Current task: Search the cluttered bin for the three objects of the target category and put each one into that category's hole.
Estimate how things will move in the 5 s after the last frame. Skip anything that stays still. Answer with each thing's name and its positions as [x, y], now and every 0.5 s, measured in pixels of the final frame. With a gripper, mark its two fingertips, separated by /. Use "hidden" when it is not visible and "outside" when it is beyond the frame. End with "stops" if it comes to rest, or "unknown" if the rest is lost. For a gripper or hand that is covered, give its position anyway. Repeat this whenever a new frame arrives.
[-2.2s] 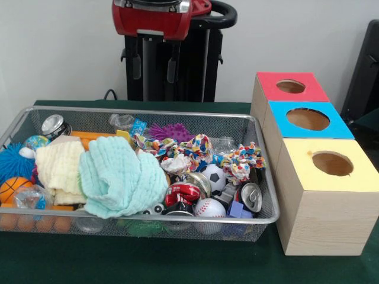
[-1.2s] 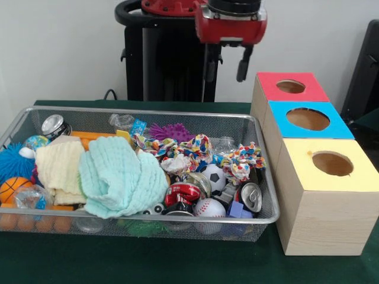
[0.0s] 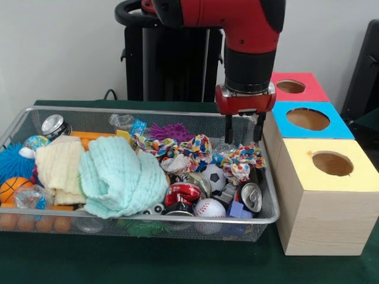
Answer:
yellow smiley ball: hidden hidden hidden hidden [238, 146] [239, 91] [233, 68] [210, 80] [181, 110] [160, 136] [152, 148]
crumpled colorful paper: [242, 162] [238, 172] [231, 179] [229, 181] [231, 175] [237, 169] stops
small soccer ball: [211, 179] [211, 179] [205, 183] stops
crushed silver and gold can: [193, 186] [193, 186] [187, 185] stops
gripper: [250, 140]/[230, 142] [248, 159]/[229, 161] [241, 173]/[221, 174] [233, 181]/[224, 181] [241, 155]/[231, 155] [244, 89]/[234, 89] [235, 72]/[225, 72] [217, 79]/[207, 78] [178, 114]/[168, 113] [173, 142]/[155, 141] [184, 149]/[162, 149]

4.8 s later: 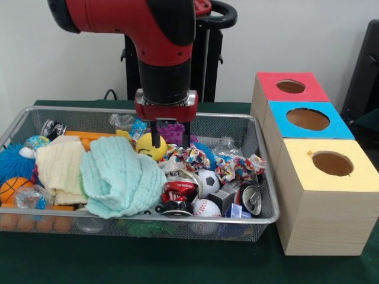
crumpled colorful paper: [239, 168] [239, 168] [239, 168] [239, 168] [235, 167] [231, 166] [230, 164] [230, 129] [233, 88] [229, 84] [224, 107]
gripper: [179, 147]/[158, 147] [185, 149]/[163, 149] [203, 143]/[180, 144] [236, 151]/[214, 153] [238, 172]/[218, 175] [235, 179]/[218, 182] [221, 180]/[221, 180] [222, 140]/[222, 140] [225, 90]/[225, 90] [220, 86]/[220, 86] [215, 103]/[215, 103]

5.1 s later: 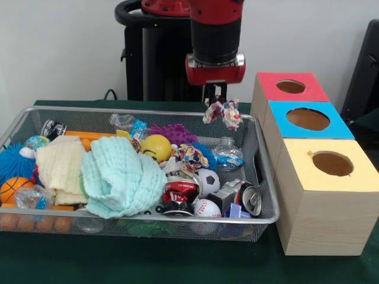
crumpled colorful paper: [223, 112] [224, 159] [228, 163] [239, 168] stops
gripper: [215, 119]/[215, 119] [217, 161]/[217, 161] [232, 171]/[215, 174] [238, 171]/[219, 174] [244, 161]/[224, 164] [245, 150]/[225, 153] [234, 144]/[212, 146] [212, 141]/[191, 142] [209, 139]/[188, 140] [211, 149]/[189, 150] [214, 167]/[191, 169]

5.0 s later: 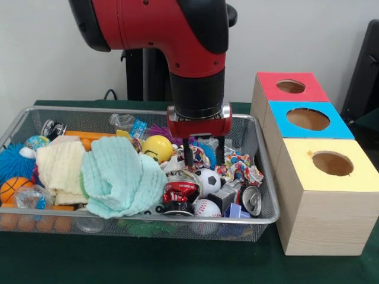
crumpled colorful paper: [239, 169] [239, 169] [239, 169] [239, 169] [239, 169] [243, 165] [247, 157] [247, 153] stops
mint green cloth: [121, 177] [121, 177] [116, 176] [115, 177] [114, 179] [119, 179] [132, 174] [144, 167] [148, 166] [159, 165] [163, 158]
crushed red and black can: [179, 198] [176, 199] [165, 199] [169, 195] [173, 199] [177, 201] [180, 198] [181, 196] [181, 197] [180, 200] [180, 200]
crumpled colorful paper: [181, 157] [181, 157] [181, 157] [181, 157] [181, 157] [182, 156] [187, 139] [187, 131] hidden hidden [195, 134]
small soccer ball: [207, 182] [207, 182] [207, 182] [207, 182] [208, 182] [214, 179] [223, 171] [227, 168] [230, 167] [230, 168] [226, 169]
crushed silver and gold can: [185, 185] [185, 185] [182, 190] [186, 188] [187, 187] [192, 187] [199, 179] [202, 176] [207, 175] [206, 175] [200, 184]
gripper: [214, 166]/[191, 168] [203, 187]/[179, 189] [185, 187]/[162, 189] [160, 171]/[137, 173] [165, 179]/[142, 182] [180, 189]/[158, 193] [193, 196]/[171, 200] [190, 198]/[190, 198] [196, 191]/[196, 191] [194, 153]/[194, 153] [190, 121]/[190, 121]

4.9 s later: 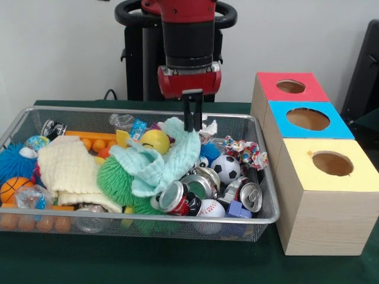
mint green cloth: [162, 159] [168, 152] [169, 143] [163, 140] [155, 147] [151, 154] [151, 155] [158, 155] [177, 158] [188, 156] [189, 157]
gripper: [192, 130]/[192, 130] [189, 114]/[189, 114] [190, 92]/[190, 92] [164, 85]/[164, 85] [135, 104]/[135, 104] [123, 121]/[123, 121] [126, 125]/[126, 125] [142, 118]/[142, 118] [206, 124]/[206, 124] [233, 142]/[233, 142] [225, 148]/[217, 150]

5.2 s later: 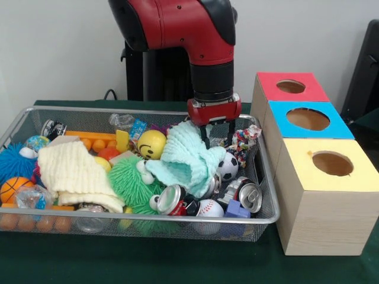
gripper: [227, 147]/[209, 151] [229, 137]/[210, 139] [233, 110]/[214, 111] [224, 96]/[203, 97] [191, 112]/[165, 111] [178, 150]/[148, 151] [190, 213]/[158, 220] [182, 247]/[151, 258] [120, 246]/[85, 256] [60, 203]/[17, 211] [83, 166]/[42, 177]

